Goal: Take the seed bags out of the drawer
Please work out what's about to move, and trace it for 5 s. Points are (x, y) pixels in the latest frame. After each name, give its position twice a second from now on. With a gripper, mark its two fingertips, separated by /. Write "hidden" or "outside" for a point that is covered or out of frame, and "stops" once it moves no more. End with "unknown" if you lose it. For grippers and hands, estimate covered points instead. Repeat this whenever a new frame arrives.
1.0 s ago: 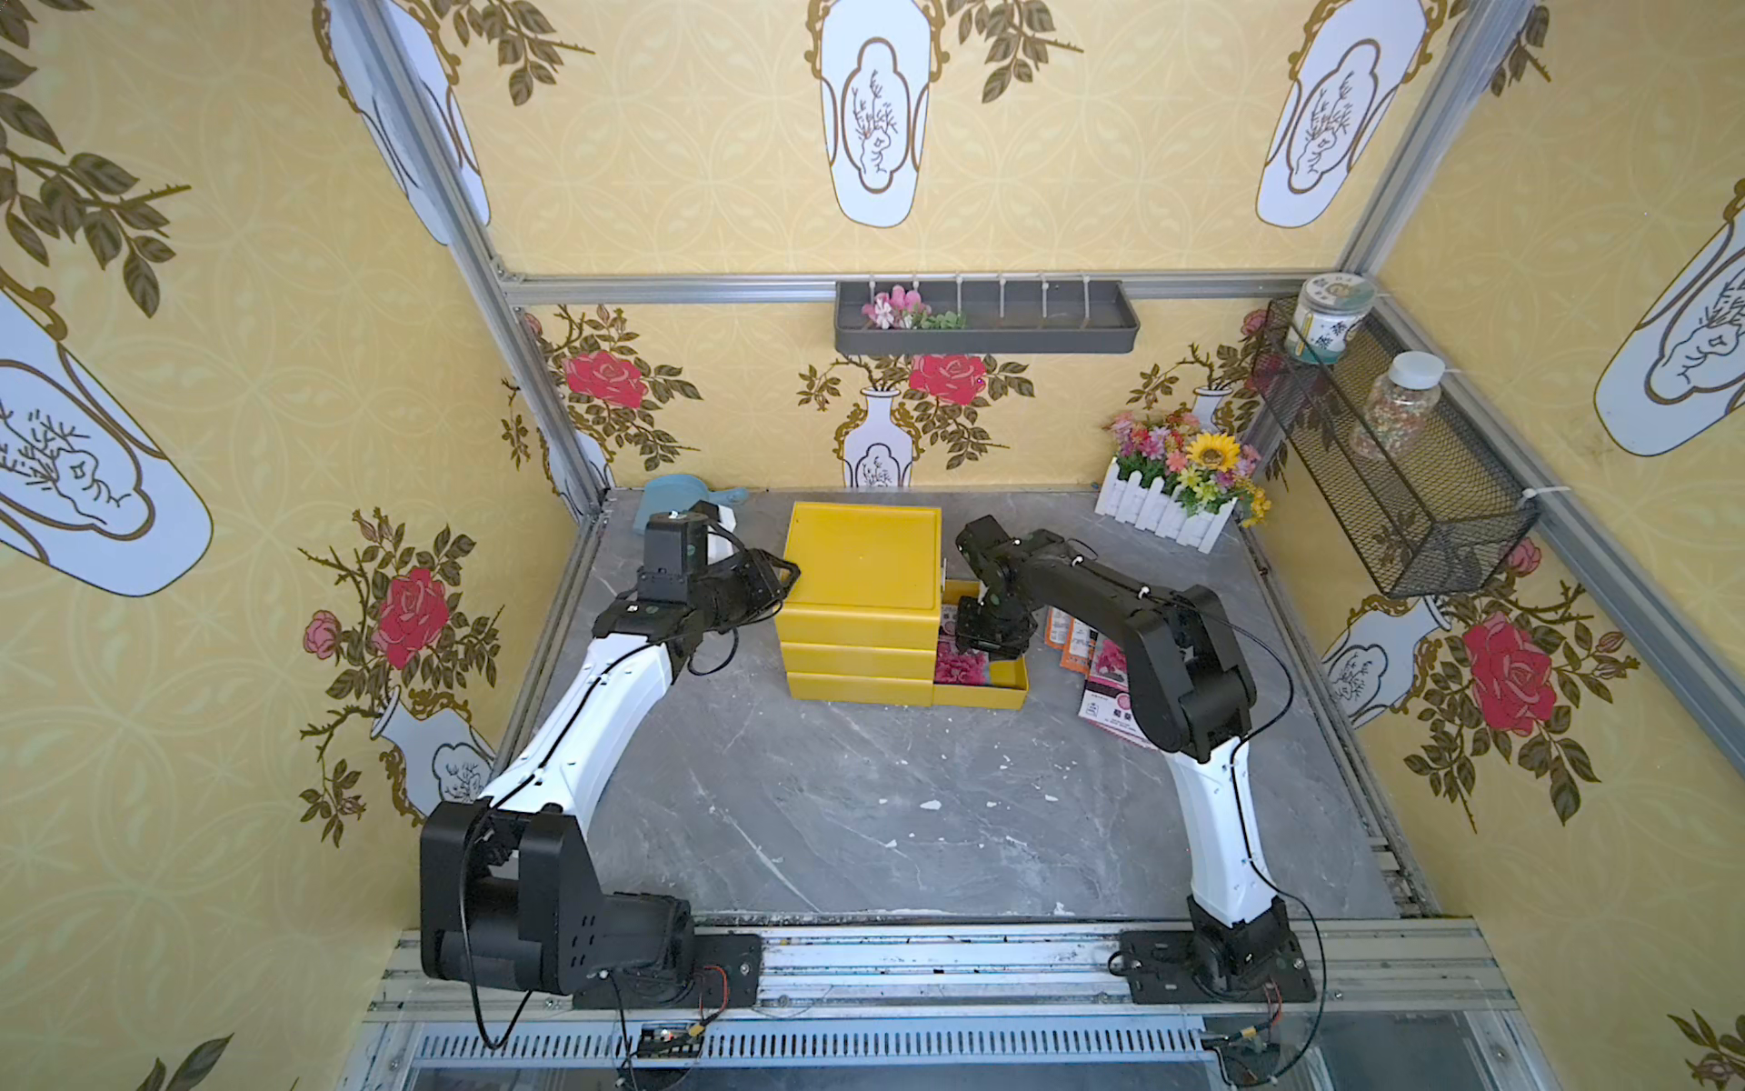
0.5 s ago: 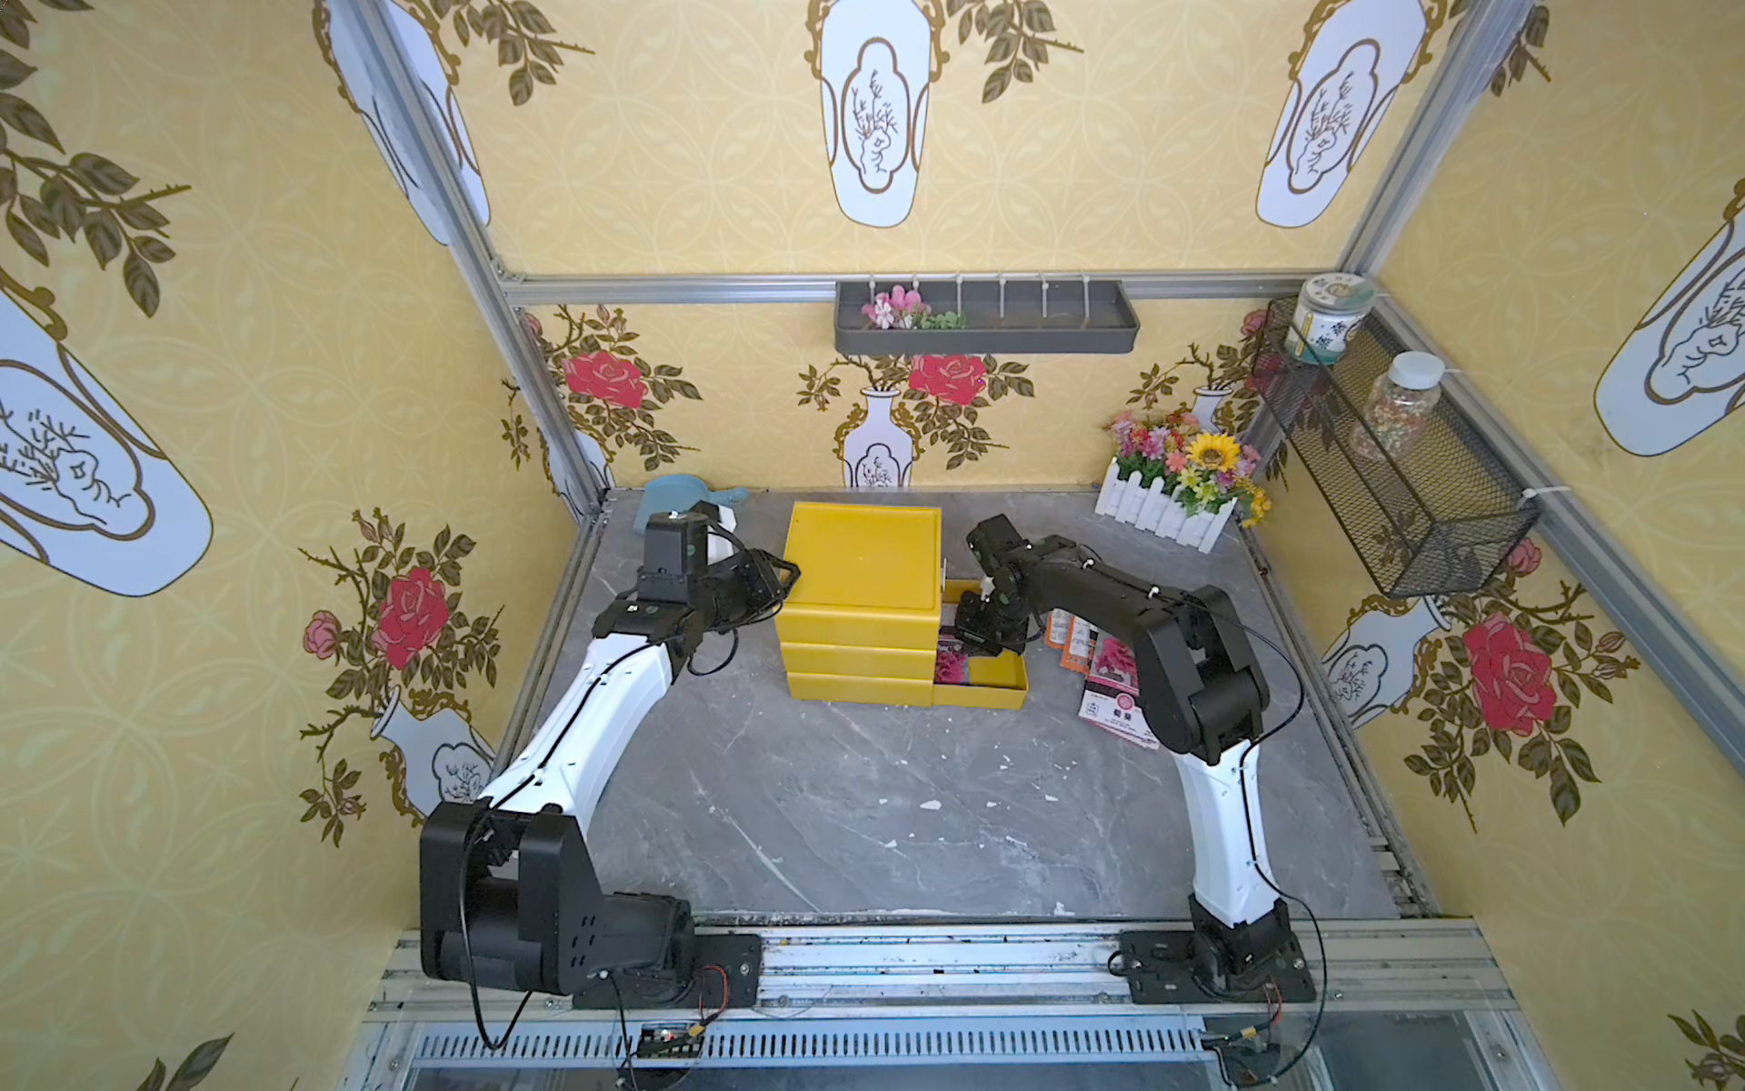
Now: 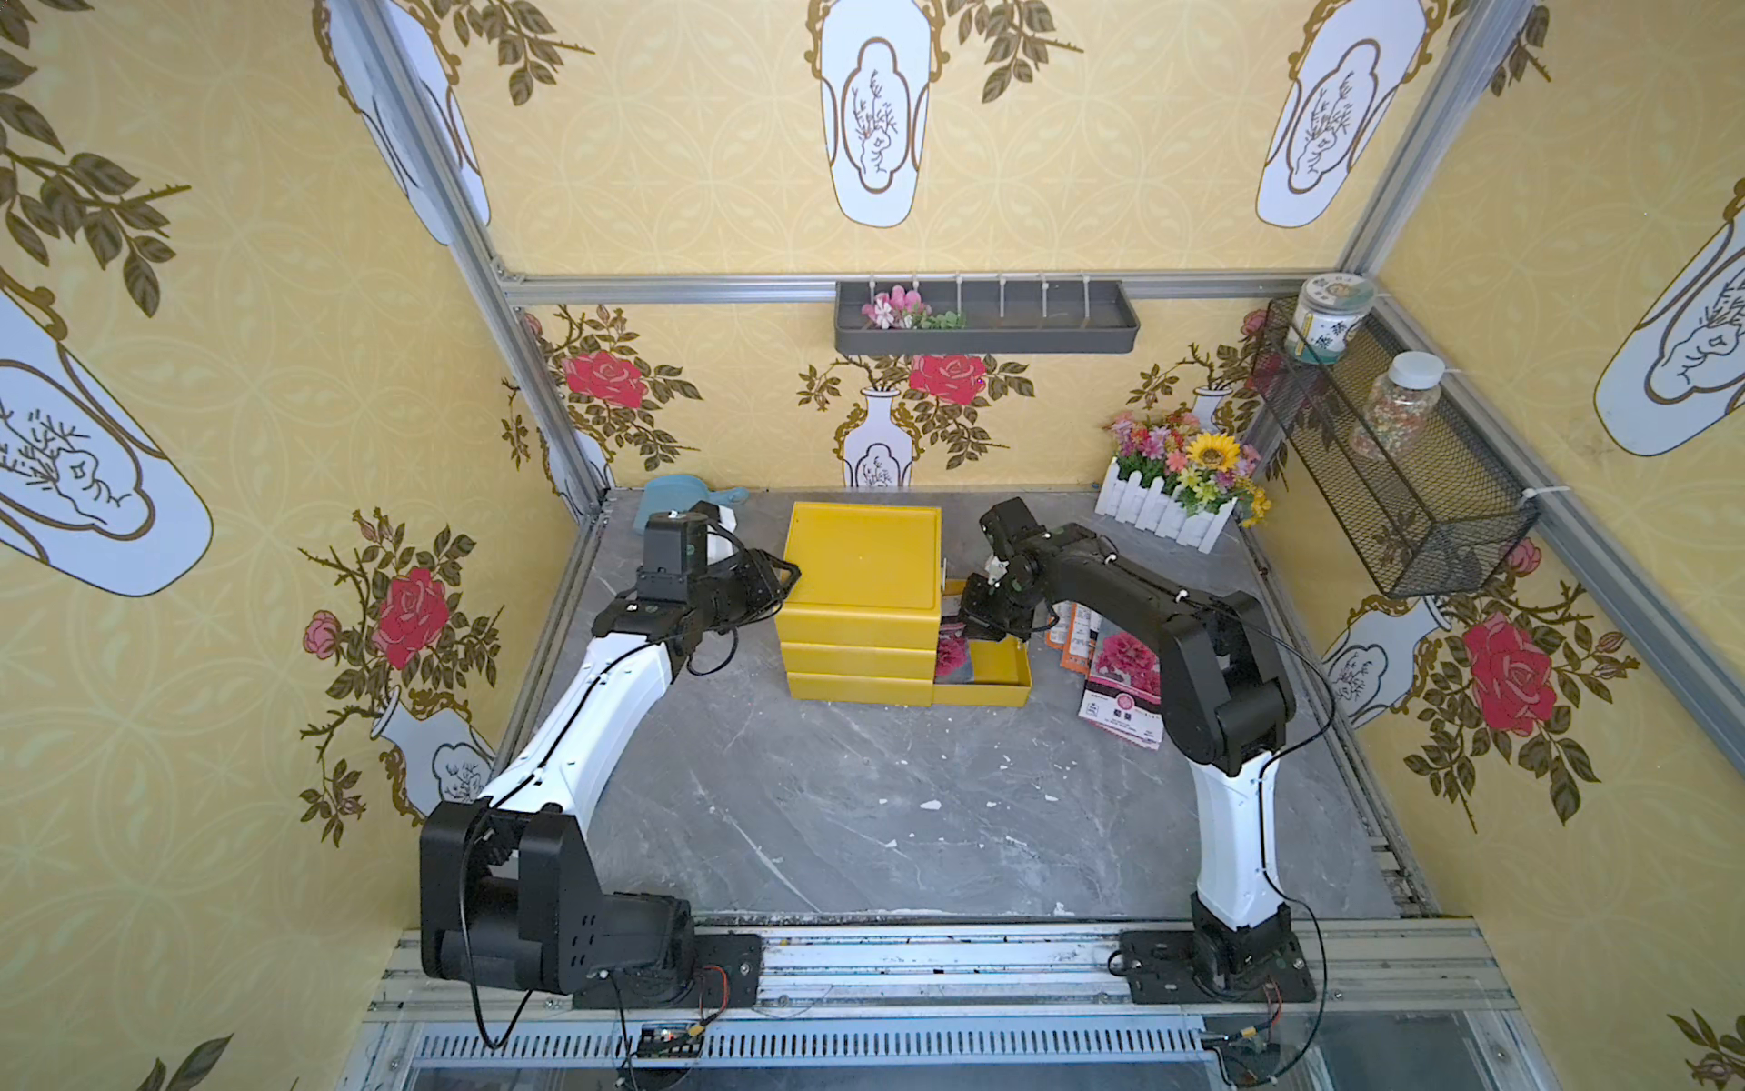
pink flower seed bag: (952, 644) (994, 623) (1060, 623) (1099, 645) (1110, 668) stops
yellow drawer: (960, 641) (960, 641) (960, 641) (960, 641) (960, 641) (957, 641) (955, 641) (906, 640) (867, 638) stops
robot's left gripper: (780, 584)/(797, 572) (780, 584)/(798, 572) (781, 584)/(798, 572) (782, 582)/(800, 570) (782, 582)/(799, 570) (781, 583)/(798, 571) (780, 587)/(797, 575) (780, 588)/(797, 575) (779, 588)/(796, 575) (720, 587)/(769, 555) (613, 637)/(677, 598)
robot's right gripper: (966, 633)/(968, 634) (1009, 609)/(1011, 610) (1097, 586)/(1099, 587) (1134, 639)/(1136, 640) (1144, 642)/(1164, 651) (1068, 635)/(1094, 645) (1030, 639)/(1055, 650) (978, 641)/(1001, 653) (940, 630)/(961, 647) (1019, 596)/(1061, 609) (1096, 572)/(1169, 577)

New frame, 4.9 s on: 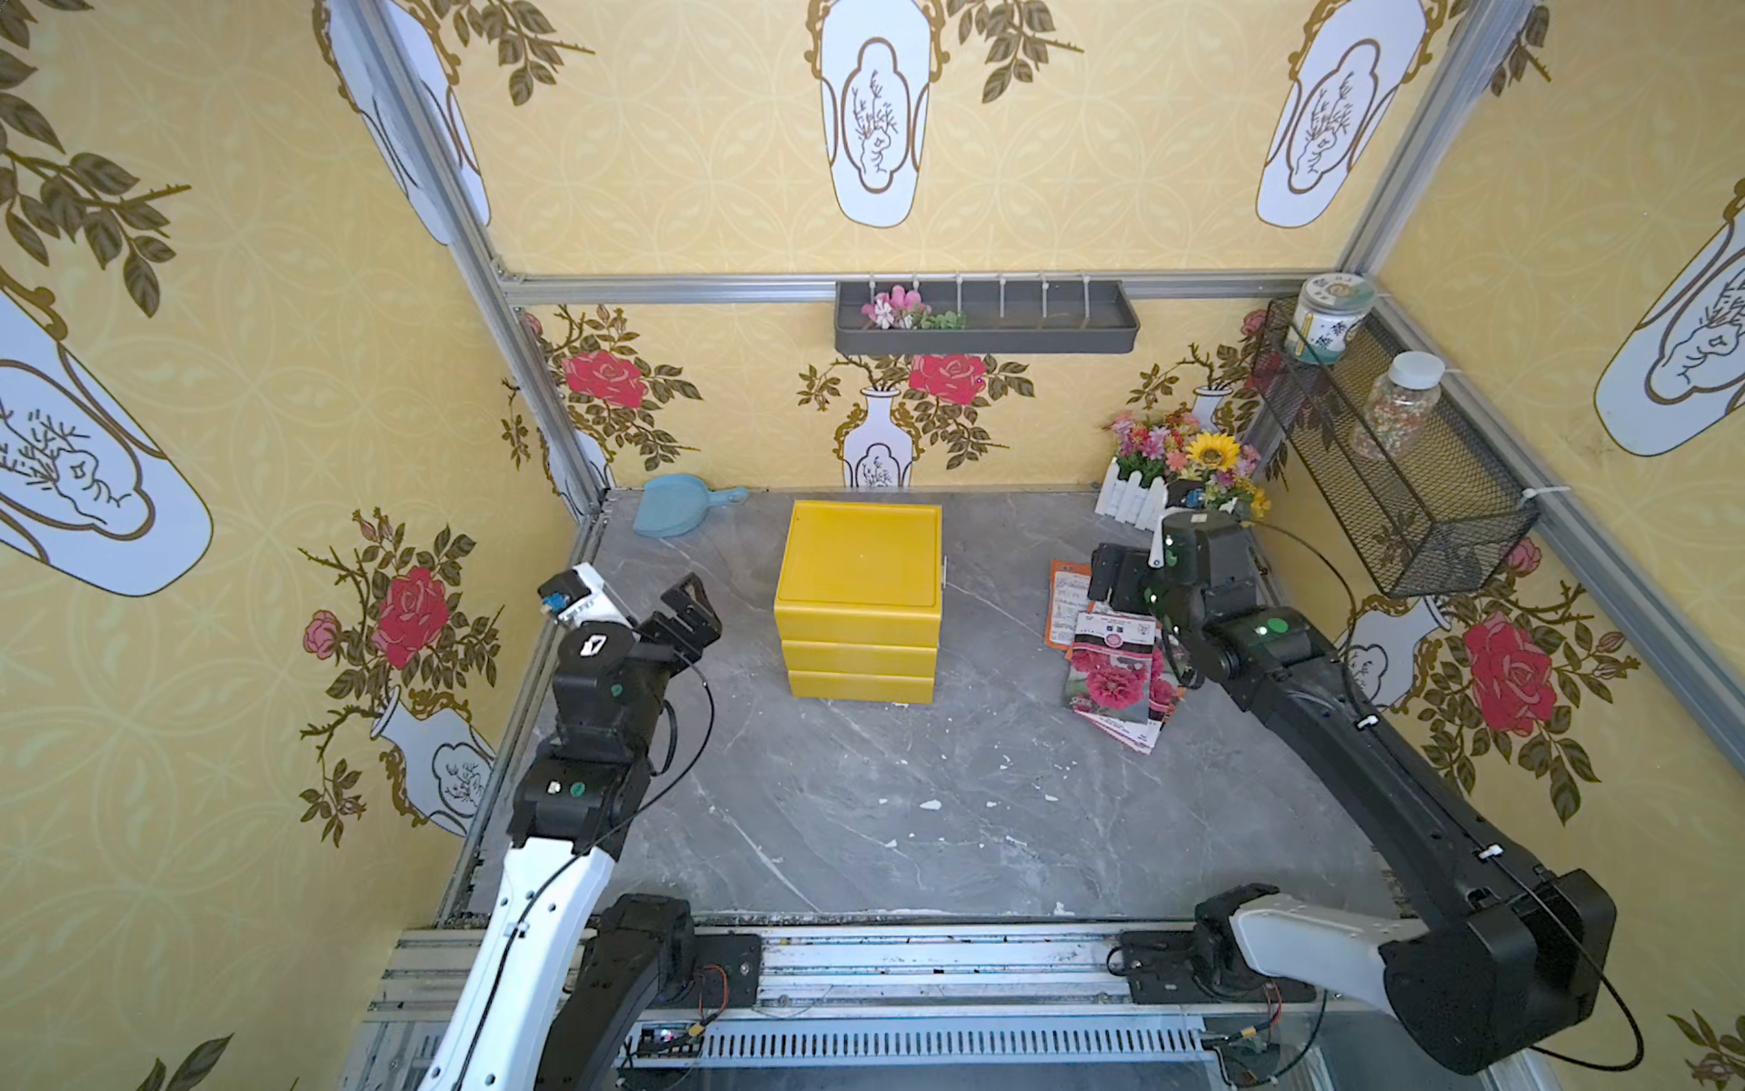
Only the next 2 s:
robot's left gripper: (633, 615)/(693, 574) (604, 677)/(672, 639) (613, 692)/(681, 661) (613, 675)/(680, 647) (614, 674)/(681, 647)
robot's right gripper: (1094, 556)/(1166, 566) (1118, 630)/(1189, 631) (1128, 633)/(1198, 636) (1110, 692)/(1175, 691) (1119, 660)/(1183, 664)

